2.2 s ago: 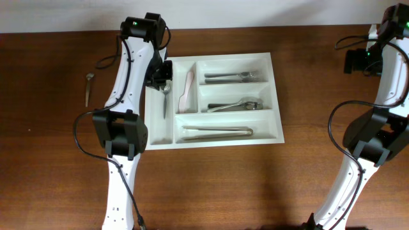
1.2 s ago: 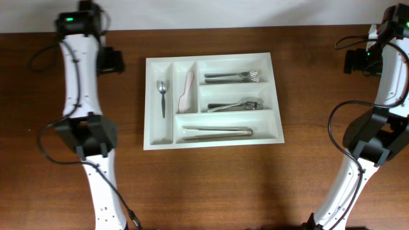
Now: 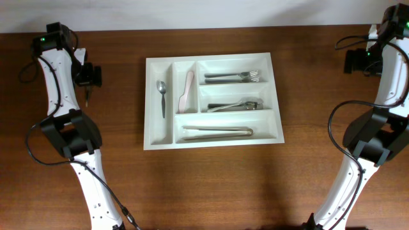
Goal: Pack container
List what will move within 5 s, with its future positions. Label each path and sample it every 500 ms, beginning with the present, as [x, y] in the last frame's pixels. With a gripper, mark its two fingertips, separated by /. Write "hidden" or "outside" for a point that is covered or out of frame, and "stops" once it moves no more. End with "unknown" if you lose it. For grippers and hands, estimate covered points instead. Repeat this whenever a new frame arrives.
small metal teaspoon: [88, 88] [88, 88] [88, 88] [88, 88] hidden hidden hidden [102, 66] [122, 73] [142, 80] [156, 86]
robot's left gripper: [72, 88]/[101, 84] [74, 85]/[102, 83] [76, 88]/[103, 87] [79, 89]/[103, 87] [88, 88]/[94, 88] [91, 88]/[91, 88] [96, 92]/[96, 92] [106, 57]/[106, 57] [143, 40]/[143, 40] [149, 78]/[149, 78] [159, 85]/[159, 85]

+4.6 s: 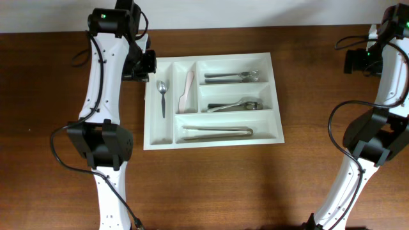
small metal teaspoon: [146, 82] [158, 87] [160, 96] stops
robot's left gripper: [149, 80]/[149, 80] [160, 86]/[160, 86] [161, 96]/[161, 96] [162, 93]/[163, 93] [151, 82]/[171, 81] [115, 48]/[149, 50] [86, 74]/[131, 77] [92, 124]/[139, 125] [95, 159]/[136, 154] [117, 170]/[152, 161] [115, 145]/[153, 145]

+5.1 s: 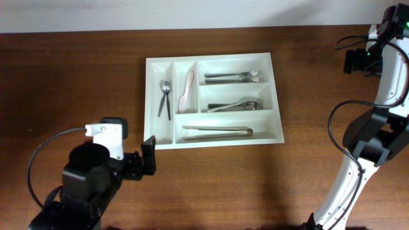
robot's left gripper: [115, 136]/[154, 138] [117, 129]/[155, 135] [97, 138]/[134, 137] [93, 141]/[130, 140] [97, 141]/[134, 140] [103, 146]/[138, 146] stops
robot's right gripper: [348, 71]/[380, 75] [348, 71]/[380, 75] [348, 71]/[380, 75] [348, 71]/[380, 75] [348, 71]/[380, 75] [348, 71]/[380, 75] [348, 71]/[380, 75] [348, 71]/[380, 75] [348, 71]/[380, 75] [354, 55]/[386, 59] [358, 5]/[395, 8]

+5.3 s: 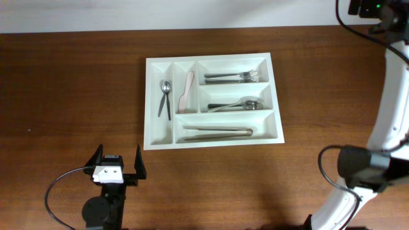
robot's right gripper: outside [373, 15]/outside [352, 78]/[400, 85] [320, 117]/[364, 118] [304, 123]/[344, 122] [302, 131]/[340, 129] [297, 134]/[334, 133] [291, 140]/[325, 139] stops

